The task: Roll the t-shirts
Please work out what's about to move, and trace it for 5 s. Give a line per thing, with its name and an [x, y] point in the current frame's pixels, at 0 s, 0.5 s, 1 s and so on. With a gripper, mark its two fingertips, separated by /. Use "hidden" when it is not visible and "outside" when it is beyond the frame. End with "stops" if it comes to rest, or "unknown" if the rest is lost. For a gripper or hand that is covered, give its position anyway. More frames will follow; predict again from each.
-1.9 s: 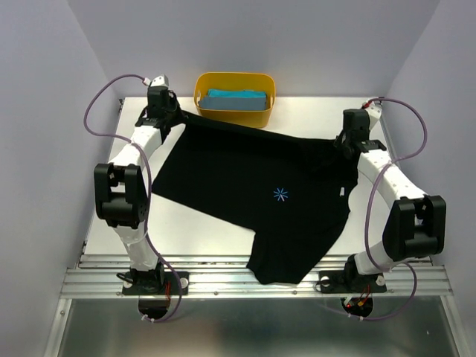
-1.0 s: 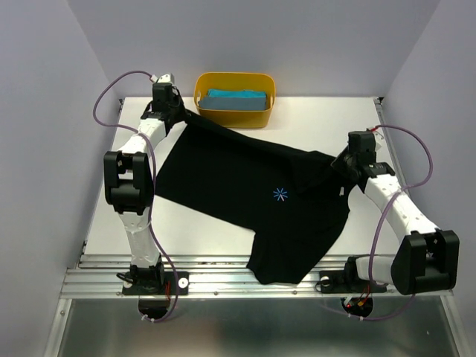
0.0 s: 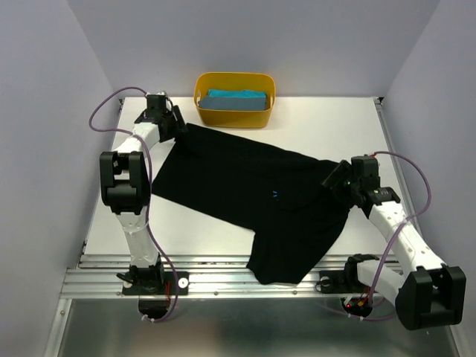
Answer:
robot's left gripper: [172, 137]/[186, 131] [173, 143]/[190, 135] [182, 151]/[195, 144] stops
robot's right gripper: [323, 182]/[337, 195] [322, 179]/[335, 187] [312, 177]/[322, 181] [303, 178]/[312, 180] [310, 183]/[310, 183] [306, 206]/[306, 206] [313, 223]/[318, 225] [292, 205]/[306, 208] [278, 203]/[288, 204] [279, 201]/[279, 201] [274, 198]/[280, 199]

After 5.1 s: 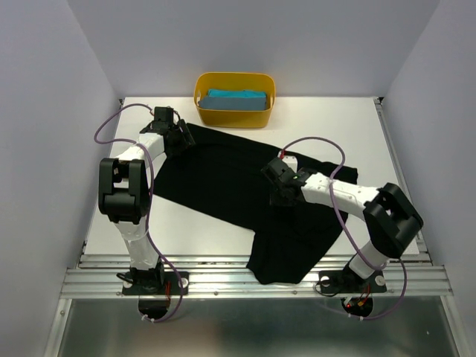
robot's left gripper: [181, 153]/[195, 146] [181, 153]/[195, 146] [181, 153]/[195, 146] [181, 153]/[195, 146] [181, 153]/[195, 146] [181, 153]/[195, 146] [181, 153]/[195, 146] [189, 150]/[204, 143] [199, 145]/[214, 139] [202, 148]/[216, 142] [196, 153]/[211, 147]
robot's right gripper: [276, 202]/[283, 202] [283, 207]/[284, 207] [280, 207]/[287, 207] [280, 207]/[287, 207] [281, 204]/[281, 204] [278, 202]/[278, 202] [269, 207]/[280, 206] [314, 184]/[326, 188] [332, 178]/[340, 185] [344, 175]/[352, 183] [344, 174]/[354, 184]

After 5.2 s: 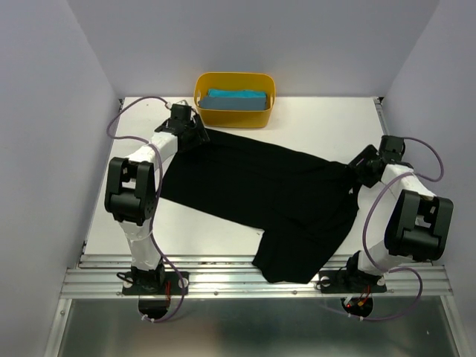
robot's left gripper: [191, 147]/[207, 140] [184, 158]/[196, 152] [191, 159]/[200, 154] [193, 157]/[199, 153] [196, 154]/[196, 154] [195, 145]/[195, 145] [194, 159]/[194, 159] [189, 161]/[193, 158] [201, 143]/[205, 141] [197, 152]/[201, 150] [191, 151]/[195, 149]
robot's right gripper: [347, 167]/[357, 178] [345, 166]/[357, 178] [344, 169]/[355, 181] [344, 169]/[355, 181] [344, 170]/[355, 182] [344, 170]/[355, 182] [344, 171]/[355, 183] [343, 170]/[357, 184] [316, 179]/[333, 189] [326, 178]/[342, 191] [328, 172]/[345, 184]

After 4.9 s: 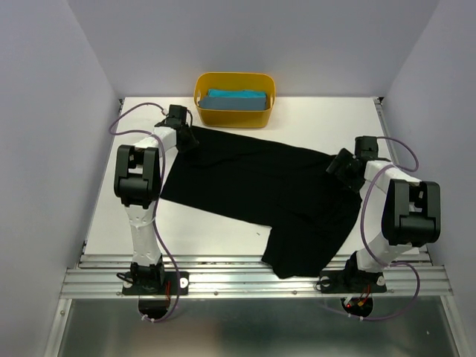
black t-shirt: [271, 191] [277, 181] stops
robot's left gripper: [191, 151]/[195, 149] [185, 147]/[189, 145] [174, 172]/[181, 168] [167, 202]/[182, 192] [179, 200]/[179, 200] [179, 197]/[179, 197] [177, 194]/[177, 194] [176, 188]/[176, 188] stops
robot's right gripper: [328, 175]/[345, 187] [328, 155]/[344, 166] [307, 164]/[325, 173] [305, 192]/[323, 204] [308, 195]/[328, 207] [313, 205]/[335, 219] [309, 200]/[332, 213] [312, 217]/[336, 229] [312, 240]/[334, 254] [314, 246]/[326, 253] [317, 253]/[317, 253]

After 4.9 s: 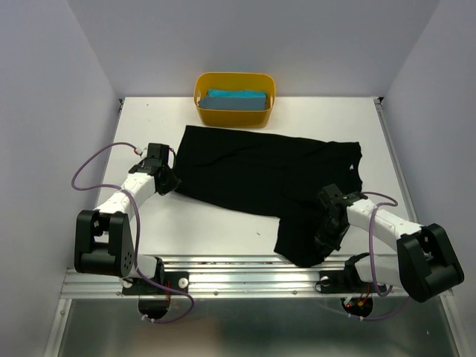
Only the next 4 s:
black t-shirt: [277, 184] [277, 179] [275, 172] [272, 167] [270, 165] stops
robot's left gripper: [173, 188]/[173, 188] [176, 178]/[176, 178] [178, 163]/[178, 163] [180, 160]/[180, 160] [181, 154]/[181, 154] [183, 155]/[183, 155] [170, 151]/[183, 143] stops
robot's right gripper: [316, 253]/[317, 254] [317, 223]/[317, 223] [321, 203]/[321, 203] [326, 183]/[326, 183] [328, 170]/[328, 170] [328, 163]/[328, 163] [320, 166]/[334, 172] [313, 182]/[321, 189] [316, 166]/[316, 166]

